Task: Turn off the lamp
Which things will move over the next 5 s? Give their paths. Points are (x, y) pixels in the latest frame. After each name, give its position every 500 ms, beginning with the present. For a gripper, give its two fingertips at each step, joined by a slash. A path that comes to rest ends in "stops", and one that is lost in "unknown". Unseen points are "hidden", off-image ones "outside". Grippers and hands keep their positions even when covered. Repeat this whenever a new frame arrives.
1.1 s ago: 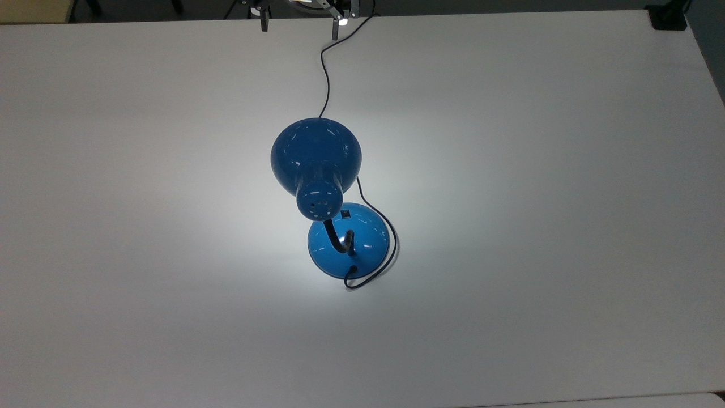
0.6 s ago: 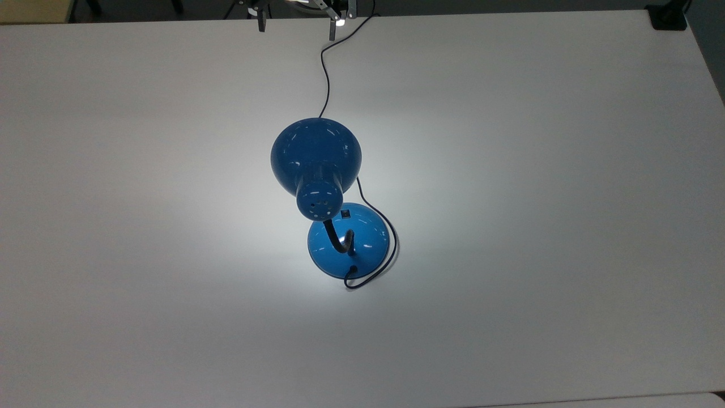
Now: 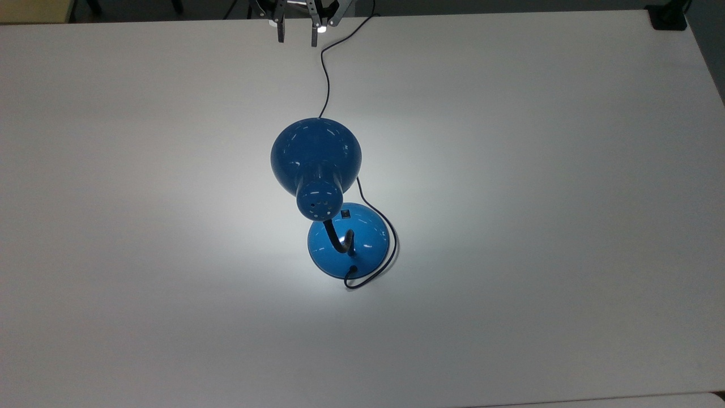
robot gripper: (281, 41)/(314, 45) (297, 48)/(306, 48) (305, 104)/(310, 104) (311, 152)/(317, 152) (321, 180)/(327, 180) (334, 200)/(339, 200) (343, 209)/(348, 209) (344, 214)/(348, 214) (344, 212)/(348, 212) (339, 194)/(345, 194) (314, 121)/(337, 122)

